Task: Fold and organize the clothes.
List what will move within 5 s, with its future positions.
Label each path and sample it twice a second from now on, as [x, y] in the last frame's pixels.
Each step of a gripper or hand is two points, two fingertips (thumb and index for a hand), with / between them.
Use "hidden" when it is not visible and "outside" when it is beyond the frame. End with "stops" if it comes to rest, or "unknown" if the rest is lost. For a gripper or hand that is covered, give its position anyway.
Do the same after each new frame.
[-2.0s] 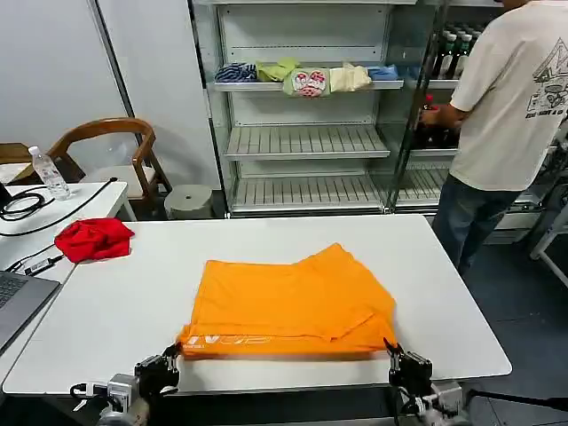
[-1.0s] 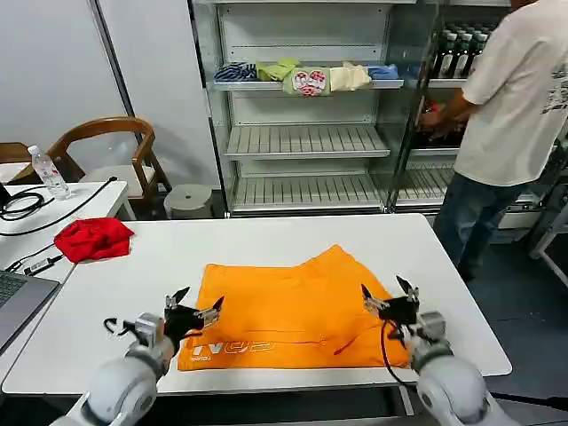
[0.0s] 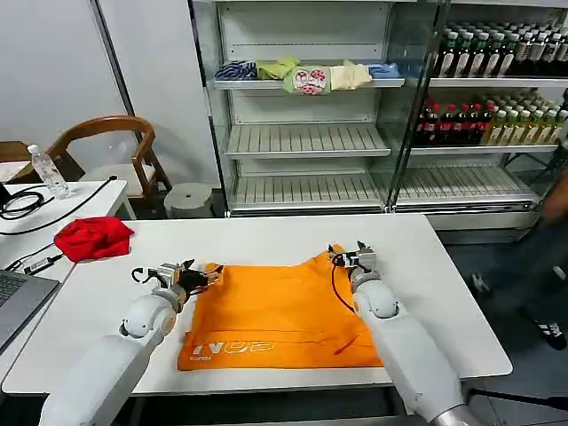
orange T-shirt: [293, 314] [293, 314] [291, 314] [288, 316] [286, 321] [287, 328] [288, 331] [291, 333] stops
human hand on the left: outside outside outside outside outside outside outside outside [500, 109]/[491, 120] [456, 103]/[448, 112] [430, 98]/[424, 106]
robot's left gripper: [196, 259]/[221, 263] [208, 263]/[209, 263] [213, 266]/[213, 267] [207, 264]/[208, 264] [207, 280]/[208, 280] [198, 292]/[199, 292] [196, 298]/[197, 298] [181, 309]/[209, 315] [179, 312]/[208, 316] [174, 323]/[205, 323] [195, 328]/[196, 328]
robot's right gripper: [331, 247]/[355, 243] [337, 248]/[337, 248] [334, 250]/[334, 250] [338, 249]/[338, 249] [348, 262]/[348, 262] [356, 279]/[356, 279] [365, 284]/[365, 284] [352, 297]/[381, 290] [363, 304]/[393, 297] [374, 312]/[406, 304] [377, 317]/[408, 310]

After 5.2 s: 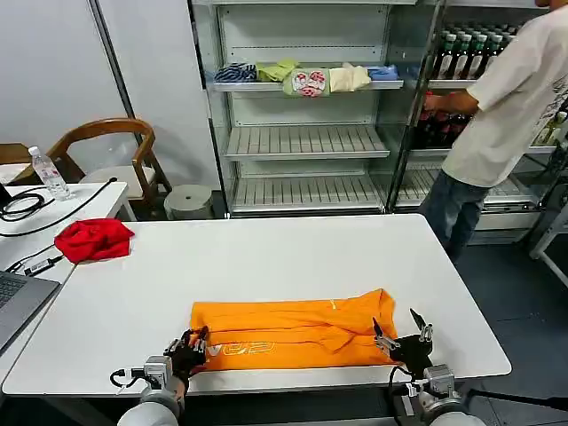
orange T-shirt: [294, 333] [278, 332] [231, 329] [244, 329] [257, 329] [260, 329] [264, 329] stops
human hand on the left: [429, 98]/[422, 106] [428, 99]/[422, 108] [426, 106]/[420, 114] [455, 124]/[453, 133] outside outside outside outside outside outside outside
robot's left gripper: [199, 330]/[199, 330] [182, 323]/[183, 323] [122, 303]/[123, 303] [185, 295]/[186, 295] [246, 298]/[246, 298] [269, 300]/[270, 300] [271, 297]/[301, 304] [281, 280]/[313, 287] [206, 298]/[236, 299] [195, 318]/[225, 317] [218, 324]/[218, 324]
robot's right gripper: [376, 319]/[407, 311] [377, 320]/[408, 312] [373, 317]/[404, 309] [385, 320]/[417, 312] [407, 323]/[441, 317] [410, 324]/[443, 318] [407, 322]/[441, 316] [400, 319]/[433, 313] [392, 313]/[424, 306] stops

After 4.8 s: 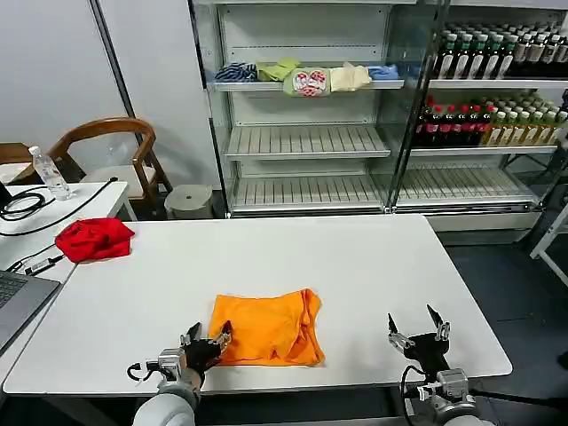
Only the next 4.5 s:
orange T-shirt: [265, 329] [268, 329] [240, 323] [185, 317] [123, 312] [211, 328] [248, 319] [259, 320] [270, 320] [281, 320]
human hand on the left: outside outside [525, 147]/[517, 157] [482, 128]/[475, 138] [429, 103]/[422, 114] [426, 101]/[421, 110] [426, 104]/[421, 113] [427, 109]/[421, 118] [428, 115]/[422, 123] [430, 121]/[422, 129]
robot's left gripper: [213, 322]/[214, 322] [225, 327]/[226, 327] [211, 311]/[212, 311] [103, 284]/[103, 284] [124, 277]/[124, 277] [248, 309]/[248, 310] [279, 287]/[287, 289] [284, 258]/[316, 265] [187, 233]/[219, 241] [147, 242]/[180, 250]
robot's right gripper: [391, 314]/[424, 308] [393, 314]/[426, 307] [392, 310]/[425, 304] [376, 299]/[408, 291] [373, 294]/[405, 286] [393, 301]/[427, 294] [402, 293]/[437, 285] [399, 279]/[434, 272] [378, 264]/[410, 256] [376, 256]/[408, 248]

